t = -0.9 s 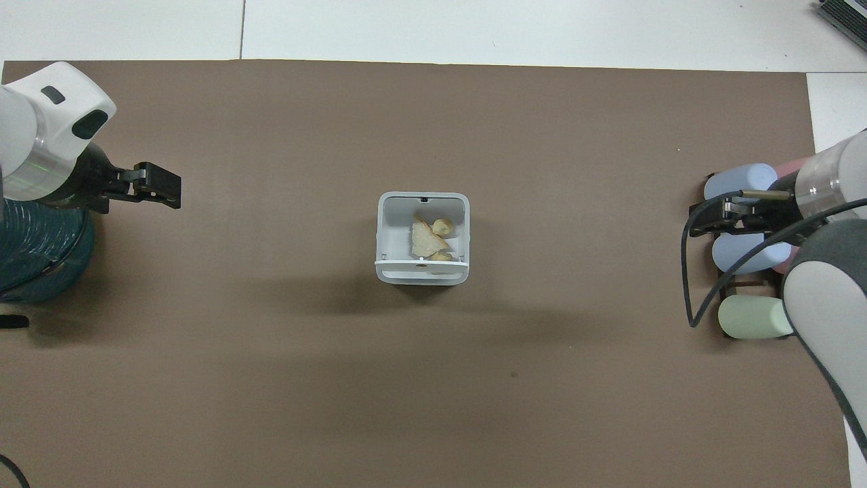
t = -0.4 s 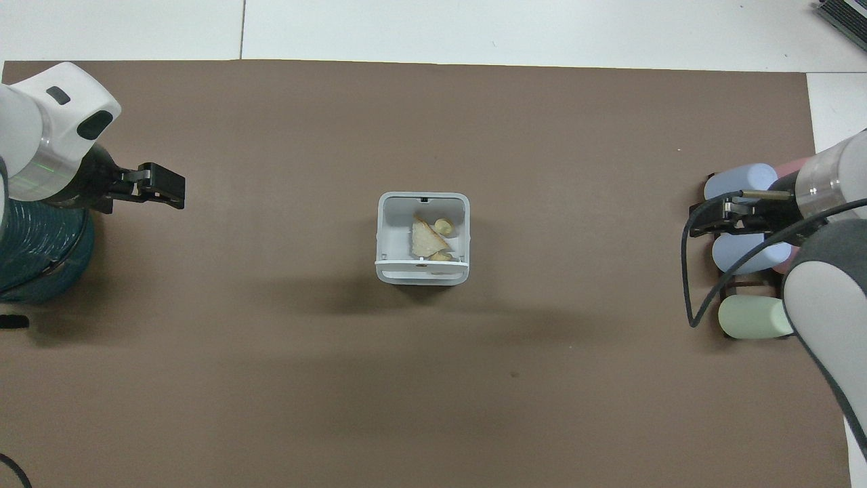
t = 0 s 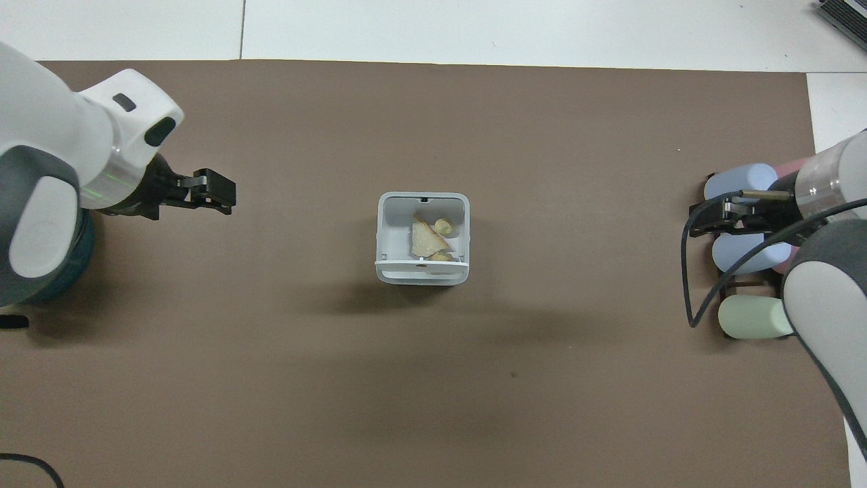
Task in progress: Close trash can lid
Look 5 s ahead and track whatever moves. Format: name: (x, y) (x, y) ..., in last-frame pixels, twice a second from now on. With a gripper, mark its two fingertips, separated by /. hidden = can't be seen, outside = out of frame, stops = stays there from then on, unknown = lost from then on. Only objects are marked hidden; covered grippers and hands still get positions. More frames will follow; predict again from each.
white trash can lid: (423, 270) (423, 270) (423, 270) (423, 268) (423, 258) (423, 237) stops
left gripper: (234, 187)/(230, 211) (295, 203)/(291, 233) (404, 272)/(404, 286) (414, 273)/(415, 285) (432, 247)/(435, 260) (442, 213)/(444, 225) (443, 210)/(447, 222) (441, 201)/(444, 212) (403, 179)/(401, 197) (295, 159)/(287, 189) (222, 163)/(215, 196)

